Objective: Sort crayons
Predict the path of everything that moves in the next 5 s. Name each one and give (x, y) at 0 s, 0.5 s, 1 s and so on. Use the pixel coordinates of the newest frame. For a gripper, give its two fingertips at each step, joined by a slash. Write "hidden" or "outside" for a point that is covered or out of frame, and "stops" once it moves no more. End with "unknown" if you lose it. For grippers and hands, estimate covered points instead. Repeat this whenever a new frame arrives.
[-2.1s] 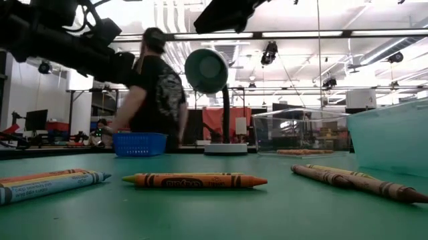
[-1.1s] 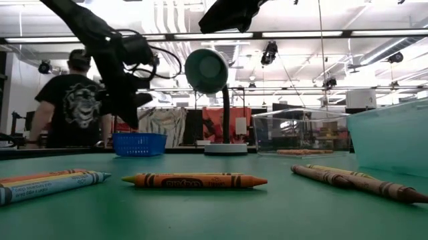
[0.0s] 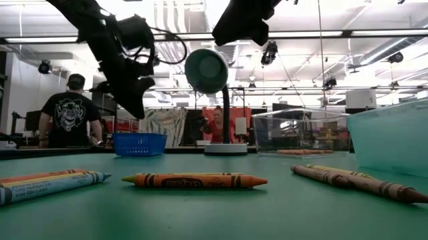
red-orange crayon: (35, 178) (35, 178) (35, 178) (35, 178) (35, 178) (35, 178) (35, 178) (34, 178) (35, 176) (63, 142) (147, 19)
robot's left gripper: (138, 117)/(141, 118) (145, 105)/(147, 105) (130, 88)/(133, 82) (112, 78)/(114, 73) (79, 109)/(83, 107) (70, 138)/(79, 135) (67, 153)/(77, 154) (52, 169)/(63, 171) (59, 180)/(63, 182) (86, 157)/(86, 157) outside
robot's right gripper: (215, 37)/(217, 43) (222, 29)/(223, 35) (231, 38)/(231, 43) (232, 38)/(231, 42) (233, 40)/(232, 44) (236, 47)/(236, 51) (244, 55)/(242, 59) (244, 55)/(243, 58) (244, 54)/(243, 58) (255, 70)/(254, 74) (246, 82)/(243, 86)

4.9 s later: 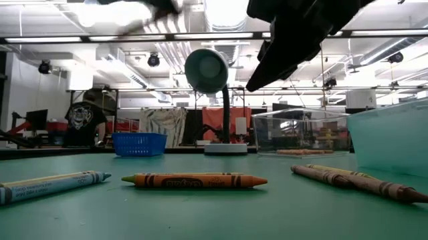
red-orange crayon: (147, 19) hidden hidden hidden hidden (249, 52) (294, 98) (312, 123) (312, 135) (312, 148) (312, 150)
robot's left gripper: (171, 23)/(171, 23) outside outside outside outside outside outside outside outside outside outside
robot's right gripper: (250, 86)/(249, 89) (210, 1)/(208, 9) outside outside outside (250, 59)/(250, 59) (304, 108)/(304, 108) (319, 119)/(320, 118) (318, 125)/(321, 124) (308, 113)/(310, 112) (284, 69)/(287, 70)

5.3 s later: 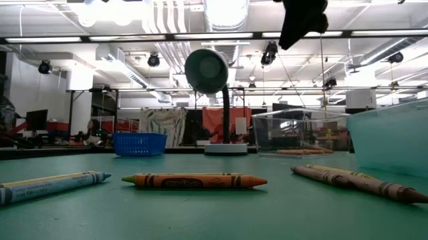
yellow crayon: (44, 181) (44, 181) (44, 181) (44, 181) (44, 181) (44, 181) (45, 181) (47, 176) (50, 157) (53, 137) hidden
robot's left gripper: outside (141, 28)/(144, 14) (97, 95)/(105, 81) (83, 130)/(90, 122) (81, 138)/(88, 135) (81, 148)/(89, 145) (78, 165)/(86, 165) (77, 168)/(85, 168) (75, 176)/(82, 178) (81, 170)/(81, 170) (56, 67)/(56, 67)
robot's right gripper: (282, 47)/(284, 49) (291, 42)/(292, 45) (305, 61)/(304, 64) (333, 49)/(331, 53) (335, 44)/(332, 48) (334, 45)/(332, 48) (334, 45)/(331, 49) (333, 45)/(331, 49) (331, 45)/(329, 49) (328, 45)/(326, 48) (327, 44)/(324, 48)

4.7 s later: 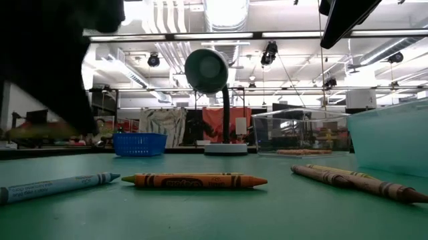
robot's left gripper: (91, 135)/(92, 135) outside outside outside outside (99, 26)/(98, 26) (87, 92)/(86, 92) (84, 126)/(70, 123) (79, 158)/(68, 157) (78, 186)/(73, 183) (78, 181)/(71, 185)
robot's right gripper: (327, 45)/(325, 48) (323, 45)/(321, 48) (318, 43)/(316, 47) (315, 41)/(314, 45) (298, 28)/(298, 33) (286, 26)/(285, 31) (283, 24)/(283, 29) (283, 24)/(283, 29) (284, 25)/(284, 30) (284, 24)/(284, 29) (280, 20)/(280, 25)

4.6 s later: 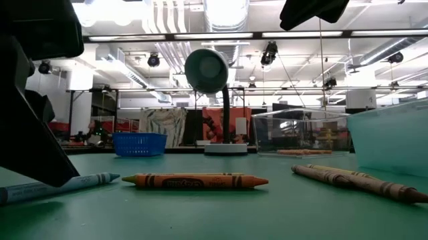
light blue crayon: (54, 187) (54, 180) (54, 174) (53, 170) hidden hidden hidden hidden hidden hidden (365, 53)
robot's left gripper: (77, 188)/(73, 186) (76, 181)/(69, 184) (66, 179)/(66, 179) (68, 141)/(68, 141) outside outside outside outside outside outside outside
robot's right gripper: (284, 24)/(284, 29) (279, 19)/(279, 25) (275, 15)/(275, 21) (271, 16)/(271, 21) (231, 14)/(231, 18) outside outside outside outside outside (419, 71)/(418, 72)

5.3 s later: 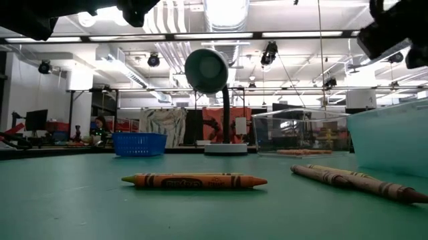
yellow-green crayon: (183, 179) (183, 179) (183, 179) (183, 179) (187, 179) (190, 177) (189, 174) (188, 171) hidden hidden hidden
robot's left gripper: outside outside (185, 77)/(177, 75) (197, 131)/(182, 133) (205, 147)/(194, 151) (208, 168)/(200, 176) (200, 177)/(195, 185) (195, 160)/(195, 160) (168, 8)/(168, 8) outside outside
robot's right gripper: outside outside (374, 54)/(369, 62) (320, 28)/(319, 37) (347, 51)/(342, 59) (351, 63)/(345, 70) (346, 59)/(341, 67) (340, 59)/(336, 65) (338, 56)/(334, 62) (335, 53)/(331, 60) (329, 45)/(326, 53)

